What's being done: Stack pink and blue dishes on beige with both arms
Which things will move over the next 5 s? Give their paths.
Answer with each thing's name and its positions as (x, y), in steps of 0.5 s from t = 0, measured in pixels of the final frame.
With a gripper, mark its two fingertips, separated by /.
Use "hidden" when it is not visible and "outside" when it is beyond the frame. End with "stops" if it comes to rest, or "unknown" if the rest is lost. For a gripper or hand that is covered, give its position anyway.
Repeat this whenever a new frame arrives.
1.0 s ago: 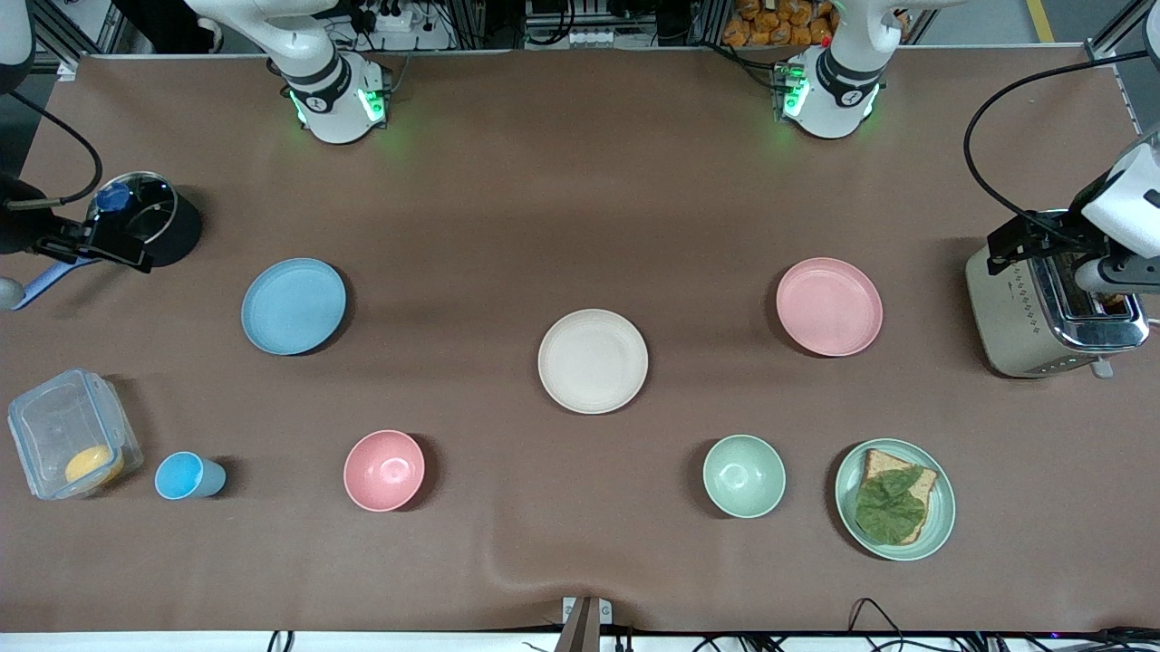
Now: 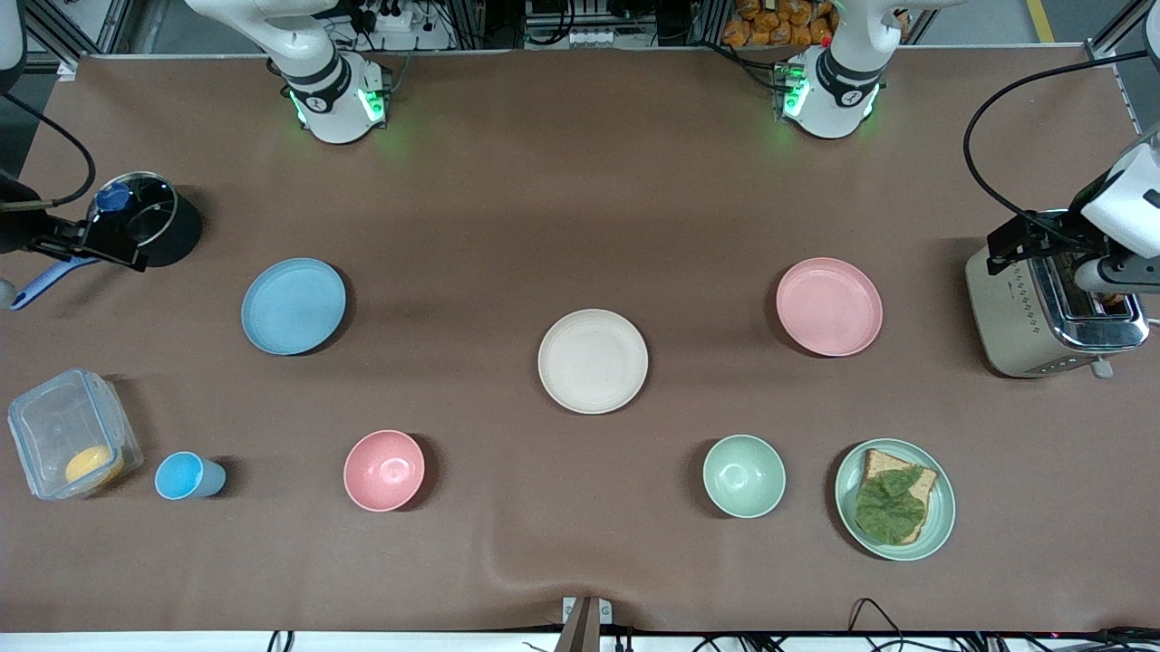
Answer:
blue plate: (294, 306) (294, 306) (294, 306) (294, 306) (294, 306) (294, 306) (294, 306) (294, 307) (294, 308) (309, 317) (349, 326)
pink plate: (828, 306) (828, 306) (828, 306) (828, 306) (828, 306) (825, 308) (797, 317) (733, 332) (669, 348) (617, 354) (593, 359)
robot's left gripper: (993, 270)/(1070, 273) (984, 276)/(1059, 280) (885, 309)/(946, 318) (852, 332)/(904, 341) (851, 333)/(890, 353) (849, 335)/(867, 348) (858, 346)/(860, 348) (834, 362)/(836, 364) (718, 357)/(721, 358) (641, 359)/(643, 360) (641, 371)/(668, 378)
robot's right gripper: (75, 255)/(142, 264) (83, 267)/(144, 279) (104, 301)/(155, 303) (158, 308)/(196, 305) (208, 311)/(239, 306) (231, 310)/(260, 306) (255, 305)/(267, 303) (268, 302)/(269, 302) (253, 310)/(254, 309) (259, 320)/(260, 320) (294, 327)/(295, 327)

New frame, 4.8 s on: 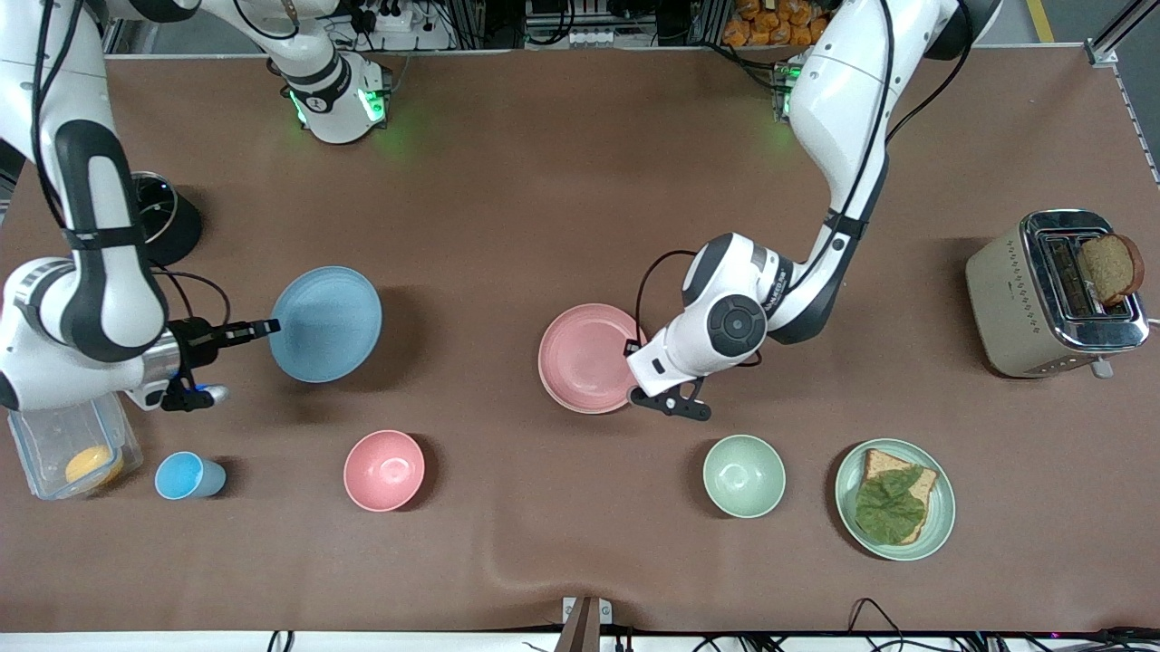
blue plate: (326, 324) (390, 330) (476, 340) (531, 340) (586, 341) (593, 352) stops
robot's left gripper: (638, 362)/(653, 366) (684, 397)/(736, 409) (860, 373)/(929, 379) (924, 302)/(996, 307) (963, 263)/(1034, 263) stops
robot's right gripper: (275, 324)/(277, 324) (338, 324)/(339, 324) (419, 331)/(420, 331) (503, 325)/(505, 325) (532, 329)/(534, 329) (542, 334)/(544, 334) (525, 345)/(559, 348) (437, 350)/(481, 359) (309, 357)/(356, 366) (189, 354)/(241, 365) (106, 275)/(167, 283)

